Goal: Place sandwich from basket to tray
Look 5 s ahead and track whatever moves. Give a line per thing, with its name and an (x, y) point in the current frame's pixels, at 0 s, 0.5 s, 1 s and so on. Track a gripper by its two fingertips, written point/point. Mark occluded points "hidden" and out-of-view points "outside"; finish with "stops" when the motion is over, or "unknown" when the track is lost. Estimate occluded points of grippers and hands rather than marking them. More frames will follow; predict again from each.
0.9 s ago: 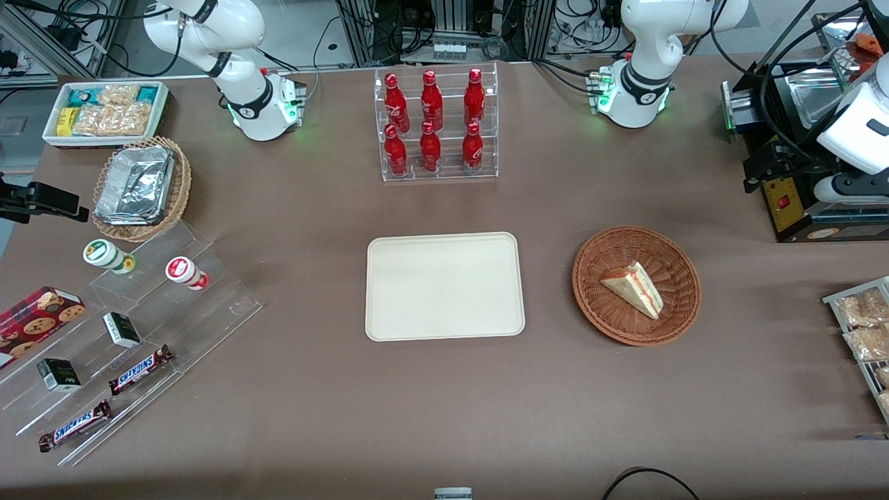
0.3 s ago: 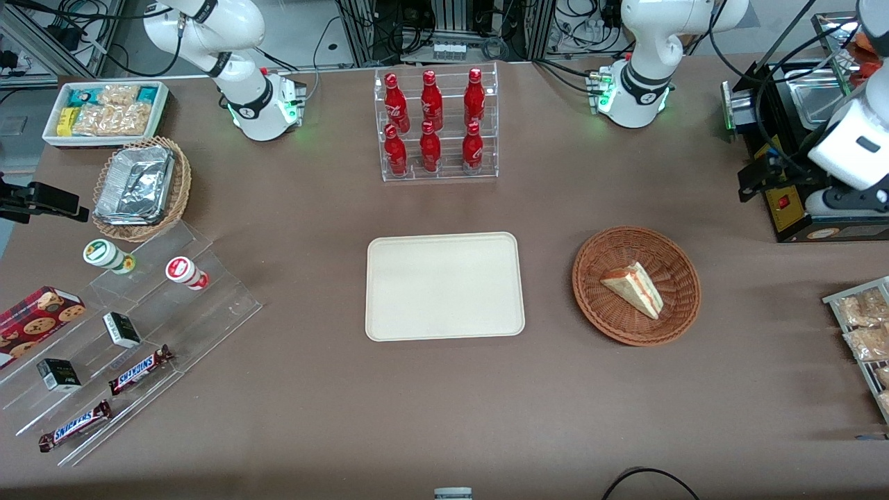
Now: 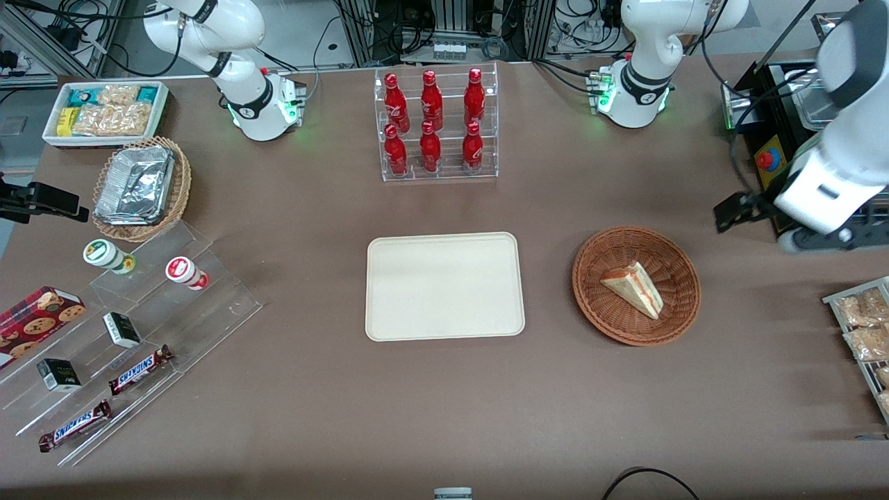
triangular sandwich: (635, 289) (635, 289) (635, 289) (635, 289) (635, 289) (620, 285) (603, 281) (533, 279) (456, 277) (440, 282) (442, 285)
gripper: (720, 228)/(775, 224) (668, 275)/(709, 259) (631, 281)/(661, 259) (623, 282)/(651, 259) (618, 286)/(644, 264) (628, 284)/(636, 276) (614, 263)/(619, 259) (512, 255)/(518, 253) (452, 251)/(458, 251) (438, 261)/(444, 262) (438, 266)/(447, 266)

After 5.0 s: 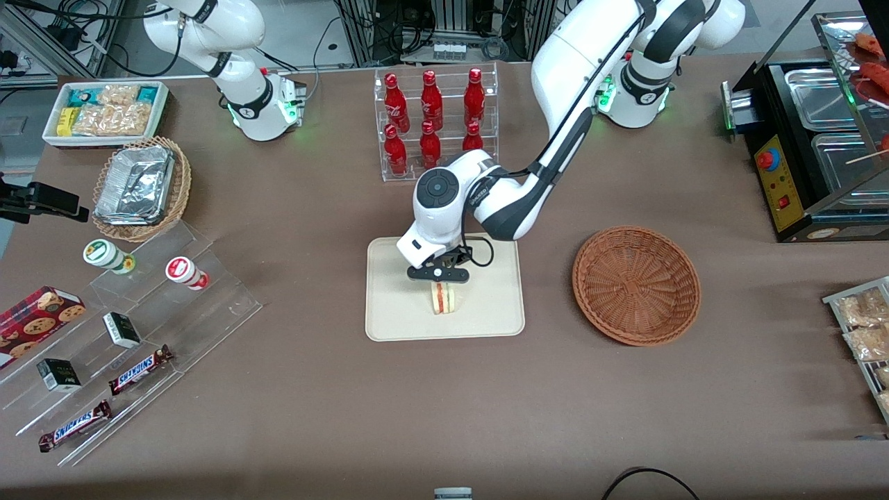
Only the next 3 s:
gripper: (439, 266)/(446, 266) (425, 261)/(460, 262) (487, 245)/(535, 238) (610, 235)/(663, 223) (704, 207)/(760, 204) (733, 212)/(790, 212) (731, 223)/(791, 224)

